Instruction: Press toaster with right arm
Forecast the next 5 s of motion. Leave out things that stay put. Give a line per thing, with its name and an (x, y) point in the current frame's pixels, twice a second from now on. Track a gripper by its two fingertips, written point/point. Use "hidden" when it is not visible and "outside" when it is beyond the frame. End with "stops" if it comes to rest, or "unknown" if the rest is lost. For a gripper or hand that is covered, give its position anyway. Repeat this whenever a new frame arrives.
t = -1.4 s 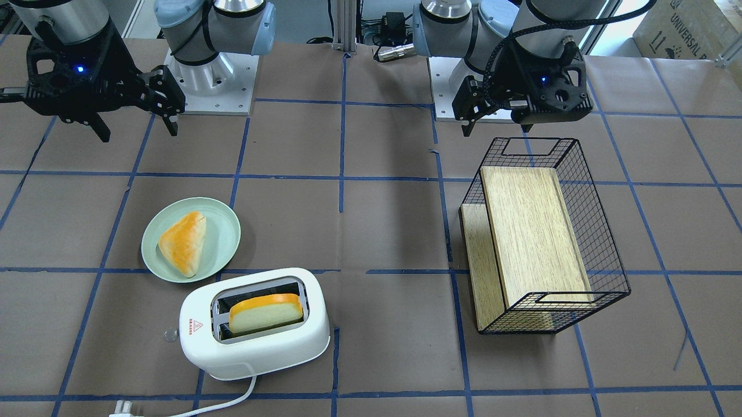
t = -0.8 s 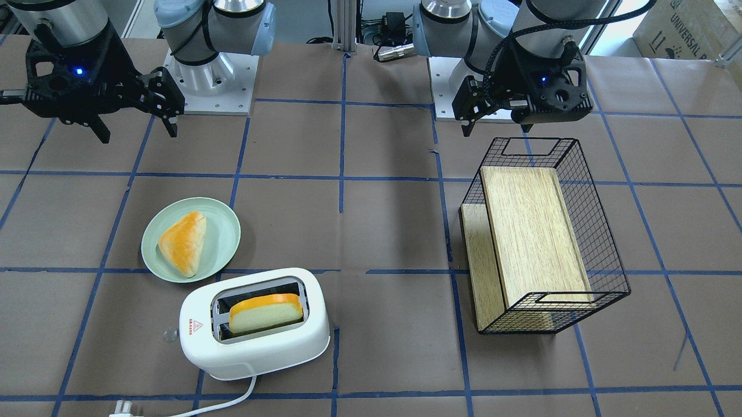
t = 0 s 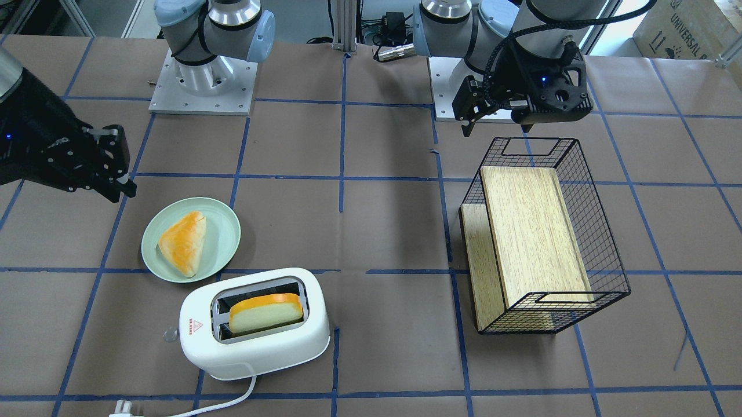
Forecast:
robot's right gripper: (138, 193)/(118, 199) (139, 257)/(139, 257) (158, 294)/(158, 294) (159, 317)/(159, 317) (162, 324)/(162, 324) (160, 332)/(160, 332) (165, 334)/(165, 334) (170, 336)/(170, 336) (181, 339)/(180, 339) (182, 345)/(182, 345) (171, 348)/(170, 348)

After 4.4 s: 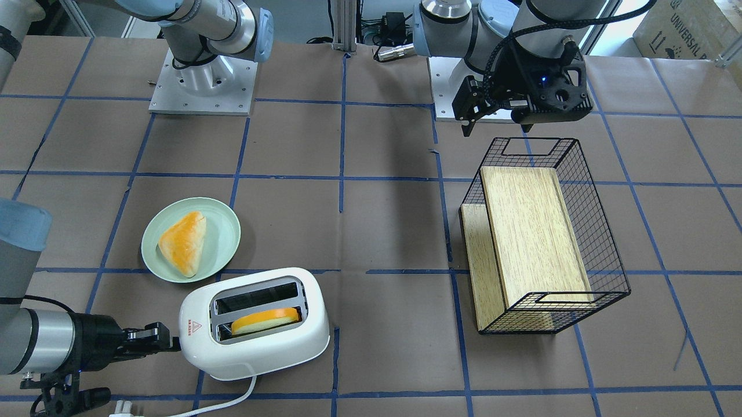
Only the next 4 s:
robot's right gripper: (182, 344)/(182, 344) (176, 348)/(175, 348) (122, 320)/(88, 328) (131, 239)/(48, 253) (158, 166)/(83, 171) (175, 128)/(108, 130) (170, 129)/(104, 128) (172, 130)/(107, 130) (173, 132)/(109, 133)

